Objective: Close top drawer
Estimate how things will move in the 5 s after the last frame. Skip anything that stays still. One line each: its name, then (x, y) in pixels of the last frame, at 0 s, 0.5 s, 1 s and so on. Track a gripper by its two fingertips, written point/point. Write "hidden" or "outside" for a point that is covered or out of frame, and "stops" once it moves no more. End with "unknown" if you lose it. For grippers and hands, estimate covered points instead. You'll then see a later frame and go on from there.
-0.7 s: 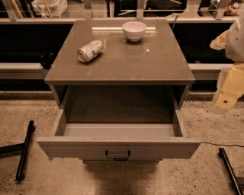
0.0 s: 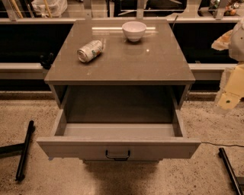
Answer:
gray drawer with black handle: (119, 124) (119, 124) (119, 124) (119, 124) (119, 124) (119, 124) (119, 124) (119, 118) (119, 112) (119, 111) (119, 107)
robot gripper with yellow fingers: (220, 112)/(213, 46) (205, 144)/(201, 79) (190, 176)/(190, 112) (188, 183)/(190, 129) (185, 189)/(190, 146) (183, 189)/(186, 161) (179, 176)/(177, 169) (173, 165)/(171, 159) (172, 157)/(170, 152) (170, 146)/(169, 142) (168, 133)/(166, 129)

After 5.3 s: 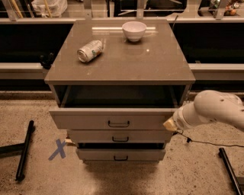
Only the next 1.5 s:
gray drawer with black handle: (119, 104) (119, 99) stops
robot gripper with yellow fingers: (165, 127)/(164, 123) (164, 121)/(163, 118) (162, 117)/(160, 113) (159, 112)/(158, 108)

